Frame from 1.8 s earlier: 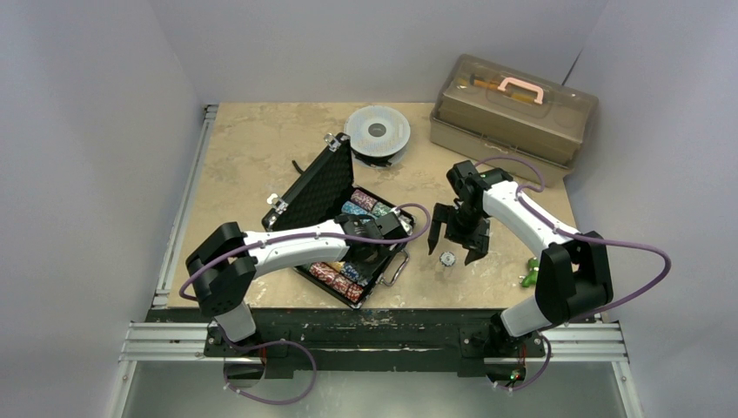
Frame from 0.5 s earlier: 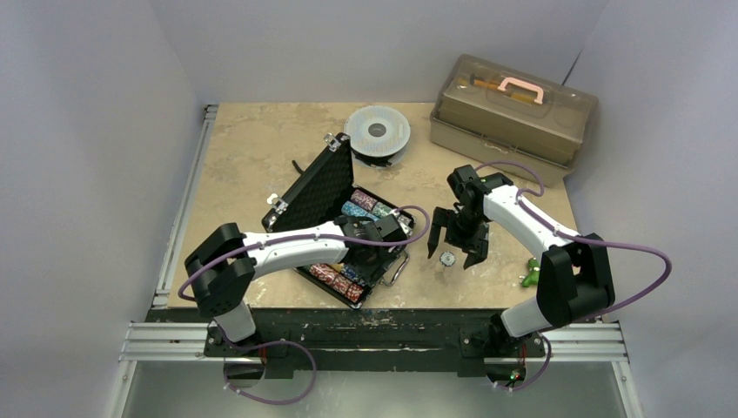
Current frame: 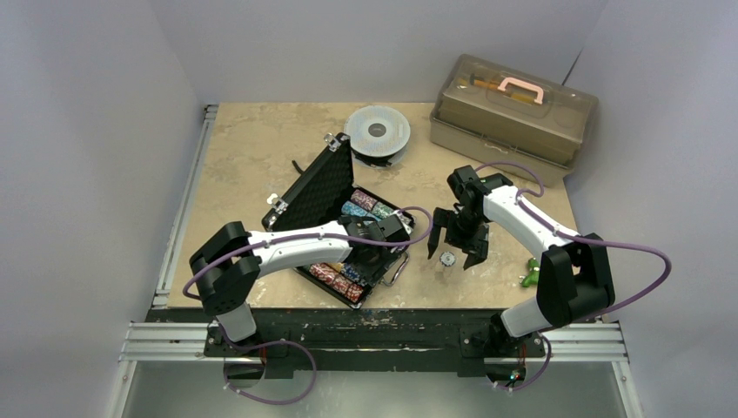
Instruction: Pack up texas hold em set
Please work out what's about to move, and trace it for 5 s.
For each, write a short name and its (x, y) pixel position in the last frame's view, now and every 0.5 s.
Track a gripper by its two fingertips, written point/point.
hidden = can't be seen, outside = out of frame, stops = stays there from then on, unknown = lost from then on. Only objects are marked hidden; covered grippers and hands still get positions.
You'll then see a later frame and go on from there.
white poker chip: (447, 259) (447, 259) (447, 259) (447, 259) (447, 259) (447, 259) (447, 259) (447, 250) (441, 231) (435, 221) (430, 213)
robot's left gripper: (358, 264)/(371, 277) (352, 259)/(364, 270) (354, 255)/(367, 267) (347, 219)/(376, 235) (347, 211)/(377, 224) (346, 210)/(376, 223) (346, 212)/(375, 225) (351, 210)/(379, 220) (366, 204)/(390, 207) (405, 210)/(422, 215) (412, 213)/(425, 214)
robot's right gripper: (430, 257)/(460, 267) (429, 258)/(460, 268) (429, 259)/(460, 268) (427, 252)/(452, 259) (432, 256)/(454, 262) (438, 257)/(455, 261) (442, 259)/(451, 261) (442, 250)/(452, 252) (438, 238)/(448, 240) (429, 219)/(439, 224) (425, 208)/(434, 216)

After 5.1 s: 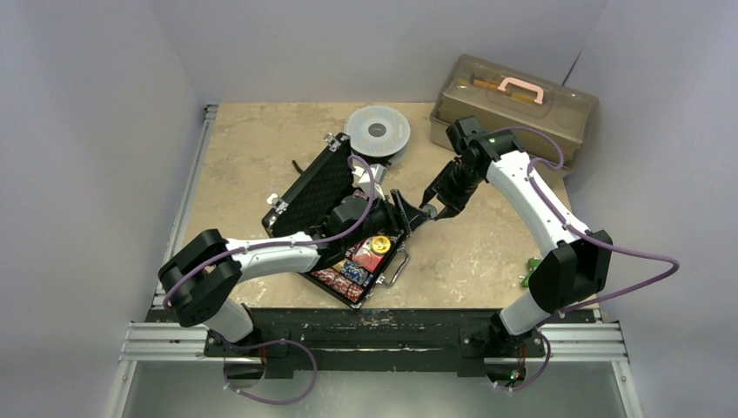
robot's left gripper: (417, 214)/(429, 214) (426, 214)/(432, 214) (425, 222)/(425, 222) (366, 254)/(366, 254) (356, 269)/(356, 269) (363, 269)/(363, 269) (364, 274)/(364, 274) (361, 271)/(369, 276) (361, 254)/(371, 260) (300, 162)/(332, 169) (280, 163)/(316, 168)
robot's right gripper: (424, 208)/(432, 216) (423, 209)/(431, 216) (418, 204)/(438, 220) (438, 225)/(468, 237) (431, 231)/(460, 242) (430, 232)/(460, 242) (430, 231)/(459, 241) (428, 231)/(458, 241) (428, 232)/(457, 243) (435, 222)/(467, 230) (435, 222)/(468, 230)

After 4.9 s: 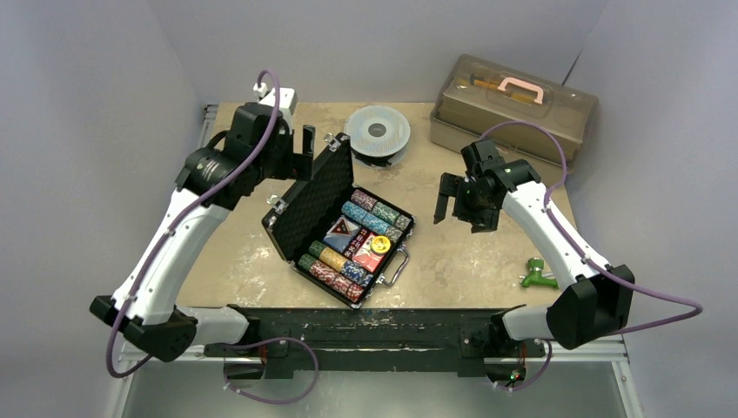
black poker case: (340, 225) (340, 225) (350, 235) (352, 240) stops
robot's left gripper: (273, 158)/(311, 163) (296, 171)/(325, 179) (328, 201)/(349, 207) (337, 212)/(365, 219) (350, 217)/(364, 222) (364, 245)/(370, 246) (361, 256)/(366, 257) stops
robot's right gripper: (436, 220)/(468, 229) (434, 224)/(467, 232) (433, 226)/(465, 234) (432, 229)/(464, 237) (419, 231)/(446, 240) (419, 234)/(422, 235) (419, 238)/(421, 238) (418, 246)/(422, 247) (387, 269)/(406, 265) (377, 290)/(382, 288) (384, 307)/(387, 305)

